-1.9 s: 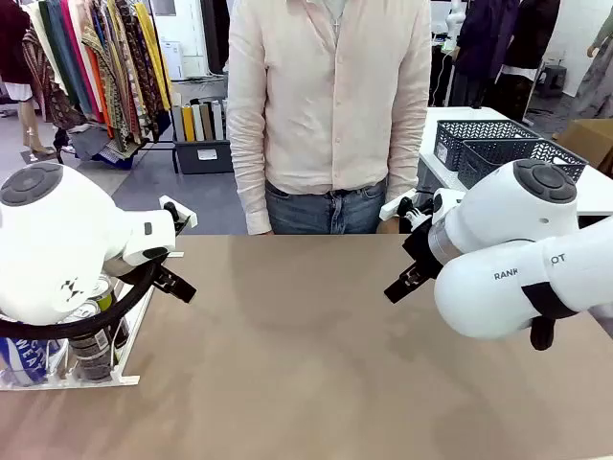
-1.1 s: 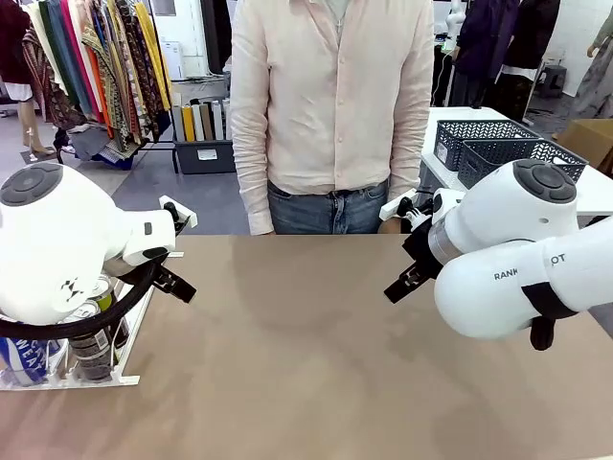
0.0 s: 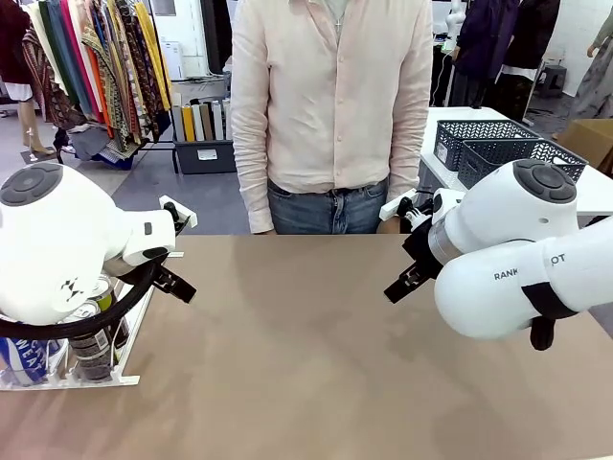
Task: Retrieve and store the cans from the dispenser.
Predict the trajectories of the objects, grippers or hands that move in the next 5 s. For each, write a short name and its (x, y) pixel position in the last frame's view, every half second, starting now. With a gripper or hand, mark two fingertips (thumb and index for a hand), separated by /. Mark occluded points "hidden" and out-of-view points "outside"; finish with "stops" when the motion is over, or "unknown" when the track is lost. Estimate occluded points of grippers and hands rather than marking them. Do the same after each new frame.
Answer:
dark gray plastic basket: (522, 171) (522, 171) (522, 171) (522, 171) (522, 171) (531, 182) (519, 214) (501, 250) (483, 286) stops
hand on the left: (278, 252)/(272, 264) (280, 251)/(274, 263) (382, 206)/(380, 217) (483, 160)/(486, 172) (518, 162)/(524, 174) (504, 166)/(516, 181) (448, 178)/(457, 193) (382, 192)/(389, 207) (317, 207)/(320, 220) (251, 247)/(246, 260) (241, 248)/(237, 261)
hand on the right: (379, 237)/(385, 249) (378, 237)/(384, 249) (430, 188)/(439, 196) (481, 139)/(494, 142) (484, 135)/(499, 135) (506, 148)/(527, 141) (478, 165)/(496, 163) (434, 184)/(447, 188) (391, 202)/(398, 213) (350, 233)/(357, 245) (349, 233)/(355, 246)
robot's left gripper: (190, 299)/(158, 279) (190, 299)/(158, 279) (201, 332)/(173, 315) (102, 242)/(97, 253) outside outside outside outside (85, 283)/(33, 283) (88, 309)/(35, 297) (92, 304)/(33, 302)
robot's right gripper: (419, 273)/(388, 295) (419, 273)/(388, 295) (403, 309)/(369, 315) (476, 234)/(457, 202) outside outside outside stops

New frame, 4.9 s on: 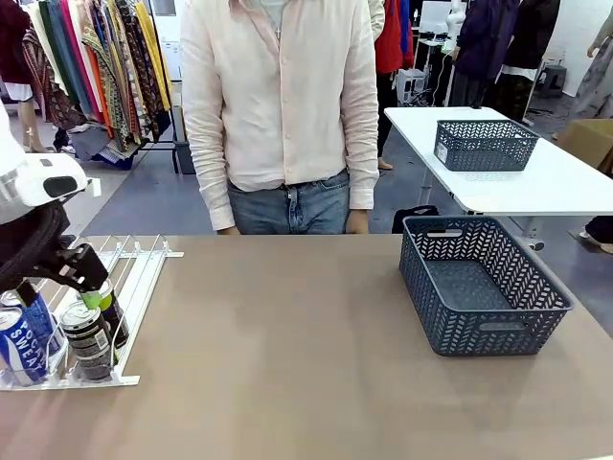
black Pepsi can: (89, 341) (89, 341) (89, 341) (89, 341) (89, 342) (94, 337) (124, 310) (155, 283) (211, 283) (286, 302) (299, 310)
black Pepsi can: (103, 312) (103, 312) (103, 312) (103, 312) (103, 312) (102, 315) (97, 325) (91, 336) stops
hand on the left: (241, 248)/(237, 261) (241, 249)/(237, 262) (276, 246)/(271, 259) (299, 244)/(294, 257) (303, 244)/(298, 257) (293, 246)/(287, 259) (291, 247)/(286, 260) (290, 248)/(284, 260) outside outside outside
hand on the right: (348, 234)/(354, 246) (352, 232)/(359, 243) (373, 234)/(380, 245) outside outside (392, 241)/(396, 253) stops
robot's left gripper: (93, 306)/(35, 301) (96, 312)/(37, 315) (105, 326)/(48, 331) (111, 330)/(57, 335) (104, 328)/(68, 331) (102, 325)/(65, 328) (74, 272)/(30, 274) (128, 255)/(89, 260) (274, 282)/(238, 288) (321, 296)/(288, 296) (321, 297)/(288, 297)

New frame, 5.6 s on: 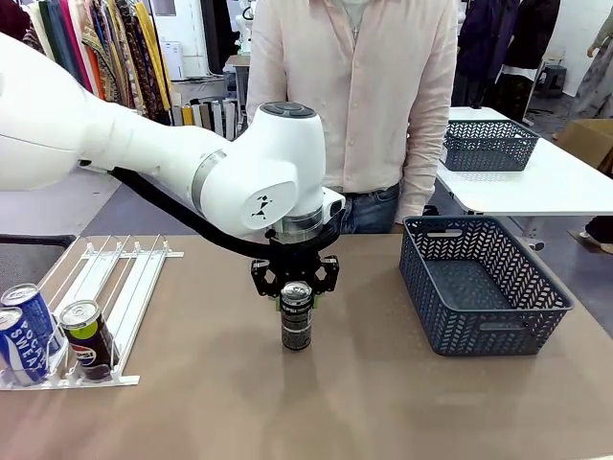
black Pepsi can: (296, 315) (294, 318) (295, 317) (295, 317) (298, 313) (328, 289) (449, 213) (477, 282) (483, 283) stops
hand on the left: outside outside (312, 205)/(307, 219) (317, 227)/(306, 238) (320, 259)/(306, 269) (339, 265)/(333, 277) (443, 197)/(464, 193) (478, 257)/(504, 263) (448, 230)/(471, 237) (325, 198)/(320, 208) (271, 246)/(265, 259)
hand on the right: (392, 242)/(397, 255) (391, 242)/(396, 255) (390, 242)/(395, 255) (390, 241)/(395, 253) (391, 239)/(396, 251) (394, 237)/(399, 249) outside outside outside (386, 237)/(392, 249) (365, 236)/(372, 248)
robot's left gripper: (314, 305)/(282, 306) (316, 306)/(276, 308) (321, 271)/(270, 276) (195, 240)/(133, 249) outside outside outside outside outside (85, 280)/(32, 290) (90, 295)/(35, 291)

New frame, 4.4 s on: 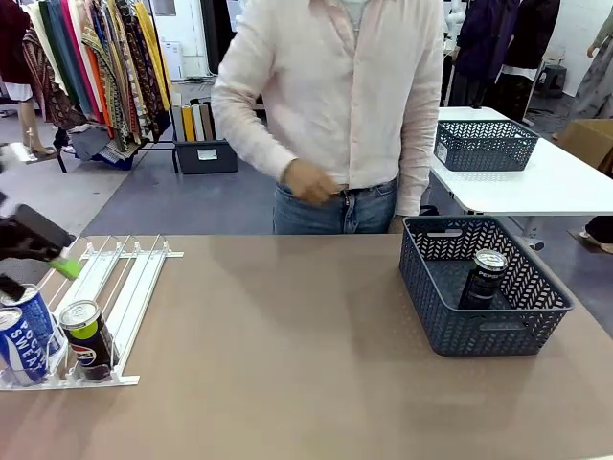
black Pepsi can: (89, 340) (89, 340) (89, 340) (89, 340) (89, 340) (89, 340) (89, 340) (87, 341) (73, 290) (61, 259) (75, 264)
hand on the left: (335, 189)/(331, 198) (282, 237)/(276, 249) (263, 251)/(257, 263) outside (306, 249)/(301, 262) (297, 250)/(292, 262) (300, 249)/(294, 262) (292, 250)/(286, 263) (288, 250)/(282, 262) stops
hand on the right: (390, 237)/(396, 249) (369, 236)/(376, 248) (369, 240)/(375, 252) (379, 243)/(385, 255) outside outside outside outside outside (392, 242)/(397, 254) (389, 241)/(395, 253)
robot's left gripper: (75, 274)/(24, 293) (90, 296)/(35, 292) (89, 296)/(35, 294) (83, 306)/(29, 309) (108, 321)/(58, 324) (110, 323)/(60, 324) (107, 326)/(71, 326) (103, 327)/(69, 326) (86, 290)/(49, 291) (73, 236)/(34, 240) (78, 243)/(40, 247)

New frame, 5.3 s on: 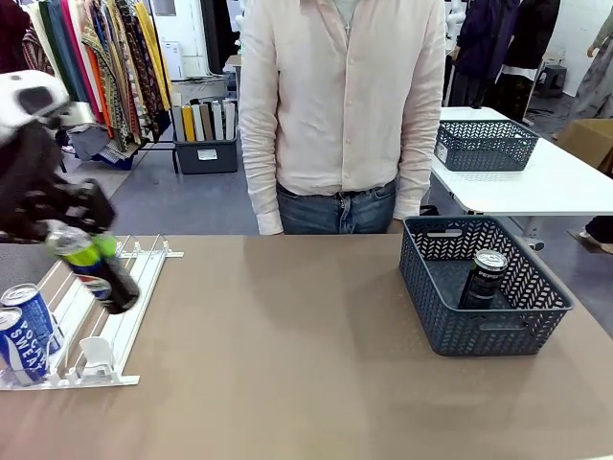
black Pepsi can: (94, 269) (240, 280) (296, 282) (297, 296) (298, 302) (298, 302) (318, 285) (370, 242) (421, 198) (445, 261) (446, 261)
hand on the left: (284, 252)/(279, 264) (284, 252)/(279, 264) outside outside outside outside (312, 221)/(312, 228) (357, 205)/(368, 197) (402, 188)/(424, 167) (445, 246)/(471, 246) (339, 200)/(335, 210)
robot's left gripper: (119, 252)/(81, 256) (282, 261)/(248, 259) (316, 278)/(286, 271) (313, 286)/(283, 279) (322, 288)/(281, 280) (325, 263)/(279, 257) (229, 210)/(185, 227) outside outside outside outside

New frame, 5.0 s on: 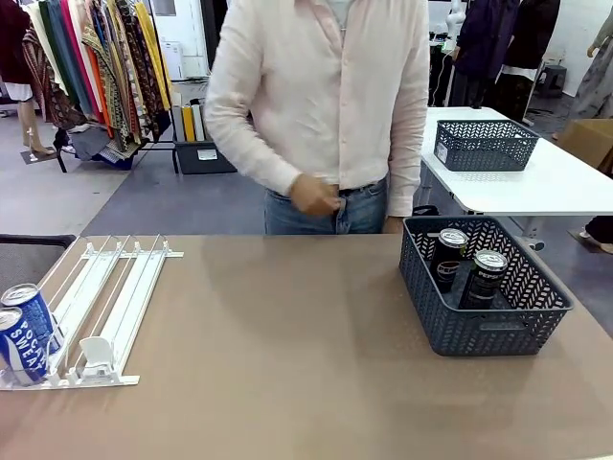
black Pepsi can: (483, 283) (483, 283) (483, 283) (483, 283) (492, 221) (509, 190) (530, 166) stops
black Pepsi can: (446, 261) (446, 261) (446, 261) (446, 261) (451, 210) (478, 186) (511, 170) stops
dark gray plastic basket: (483, 286) (483, 286) (483, 286) (483, 286) (485, 229) (503, 198) (524, 174) stops
blue Pocari Sweat can: (19, 347) (19, 347) (19, 347) (19, 347) (19, 347) (19, 347) (19, 347) (19, 347) (19, 347) (14, 337) (7, 318)
blue Pocari Sweat can: (34, 320) (34, 320) (34, 320) (34, 320) (34, 320) (34, 320) (34, 320) (34, 320) (34, 320) (30, 327) (25, 339)
hand on the left: (339, 200)/(335, 210) (278, 242)/(272, 254) (321, 216)/(317, 228) (424, 241)/(420, 273) (452, 204)/(458, 224) (494, 182)/(503, 196) (538, 165)/(549, 174) (366, 223)/(364, 235) (270, 251)/(265, 263) (316, 222)/(310, 234) (402, 175)/(397, 186)
hand on the right: (384, 238)/(390, 250) (365, 236)/(371, 249) (404, 207)/(411, 215) (508, 230)/(528, 244) (481, 186)/(493, 184) (478, 161)/(490, 158) (482, 140)/(495, 140) (422, 196)/(432, 195) (376, 236)/(382, 247) outside outside
robot's left gripper: outside outside outside outside (4, 308)/outside (20, 335)/outside (25, 339)/outside (34, 334)/outside (28, 336)/outside (26, 335)/outside outside

